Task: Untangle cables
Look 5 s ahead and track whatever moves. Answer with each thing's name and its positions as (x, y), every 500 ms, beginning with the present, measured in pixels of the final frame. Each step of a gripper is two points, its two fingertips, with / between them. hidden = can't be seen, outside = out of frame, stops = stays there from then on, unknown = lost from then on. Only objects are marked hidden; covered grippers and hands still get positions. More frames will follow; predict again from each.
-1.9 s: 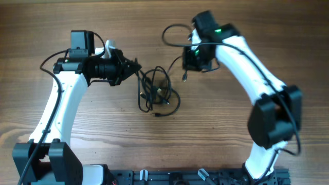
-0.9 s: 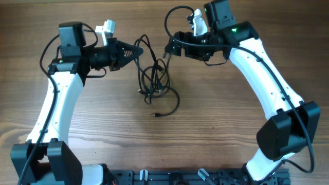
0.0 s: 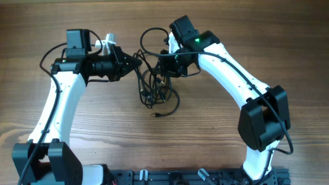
black cable with silver plugs: (156, 85) (156, 86) (155, 86) (159, 85) (172, 50) (202, 41) (210, 34) (219, 26) (215, 25) (297, 78) (318, 79)
long black cable: (160, 94) (160, 95) (160, 95) (162, 94) (168, 76) (168, 87) (171, 85) (175, 84) (179, 84) (178, 84) (175, 84)
short black cable: (149, 79) (145, 87) (145, 87) (145, 86) (137, 82) (136, 91) (145, 88) (154, 84) (159, 85) (158, 84) (154, 82)
robot's left gripper: (141, 63)/(141, 63) (132, 71)/(133, 71) (132, 71)/(132, 71) (131, 72)/(132, 72) (114, 81)/(114, 81) (99, 85)/(99, 85) (95, 86)/(95, 86) (129, 75)/(129, 75) (143, 75)/(143, 75) (140, 74)/(140, 74) (140, 72)/(140, 72)
robot's right gripper: (154, 72)/(160, 74) (154, 68)/(157, 69) (140, 75)/(146, 77) (157, 69)/(157, 70) (193, 2)/(194, 3) outside outside outside outside outside (321, 20)/outside

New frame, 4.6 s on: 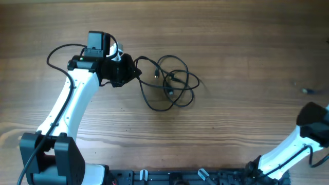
black cable with silver plugs: (318, 91) (318, 76) (319, 62) stops
long black cable: (178, 84) (174, 84) (171, 84) (170, 86) (167, 87) (167, 87) (167, 87) (167, 88) (168, 89) (164, 90) (161, 90)
short black cable: (158, 84) (152, 82) (147, 80) (150, 81) (149, 82) (149, 82) (149, 84) (150, 85) (153, 82) (157, 81) (157, 81)
robot's left gripper: (140, 73)/(140, 72) (140, 72)/(140, 72) (128, 67)/(128, 67) (131, 66)/(131, 66) (132, 66)/(132, 65) (131, 67)/(132, 64) (124, 80)/(131, 66) (109, 83)/(123, 77) (118, 86)/(126, 82) (124, 88)/(129, 84) (123, 91)/(128, 87)
robot's right gripper: outside (303, 17)/(316, 39) (163, 56)/(175, 47) (143, 81)/(149, 65) (142, 83)/(146, 73) (142, 78)/(143, 77) (148, 67)/(149, 66) (149, 68)/(150, 68) (152, 63)/(152, 63) (162, 50)/(162, 50) (230, 0)/outside

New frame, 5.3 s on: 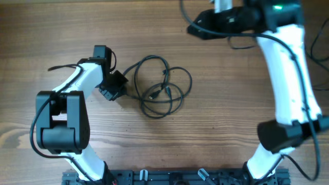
long black cable: (160, 91) (164, 93) (166, 94) (166, 95) (191, 61) (247, 23) (284, 22) (293, 32) (293, 38) (294, 42) (294, 42)
short black cable: (155, 82) (161, 84) (162, 85) (158, 85) (147, 84) (139, 83) (139, 83) (144, 82) (152, 81) (158, 80) (158, 80)
robot's left gripper: (125, 94)/(126, 94) (138, 94)/(138, 94) (138, 94)/(138, 94) (129, 89)/(129, 89) (120, 97)/(120, 97) (105, 102)/(105, 102) (105, 102)/(105, 102) (105, 101)/(105, 101) (127, 89)/(131, 85) (102, 80)/(117, 64) (68, 96)/(83, 73)
robot's right gripper: (188, 32)/(195, 31) (149, 68)/(158, 66) (140, 80)/(151, 79) (138, 79)/(147, 78) (165, 35)/(166, 35) outside outside outside outside/(249, 10) (190, 35)/(211, 31) (149, 84)/(162, 72)

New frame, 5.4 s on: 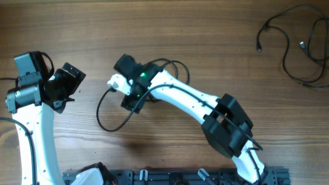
short black cable: (158, 80) (158, 80) (159, 79) (164, 76) (291, 56) (295, 58) (290, 57) stops
robot's right gripper: (128, 108)/(135, 92) (128, 100)/(132, 90) (132, 97)/(134, 93) (137, 90)/(137, 90) outside (310, 13)/(328, 34) (154, 66)/(177, 47) (163, 56)/(189, 37) (213, 75)/(242, 58) (216, 104)/(242, 92) (216, 104)/(242, 92)

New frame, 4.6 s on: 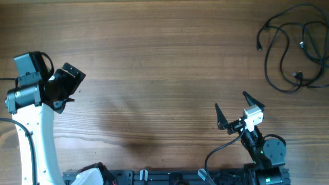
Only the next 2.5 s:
robot's left gripper: (66, 97)/(81, 74) (66, 97)/(81, 74) (73, 86)/(94, 72) (88, 95)/(112, 94) (92, 101)/(115, 98) (92, 101)/(115, 98)

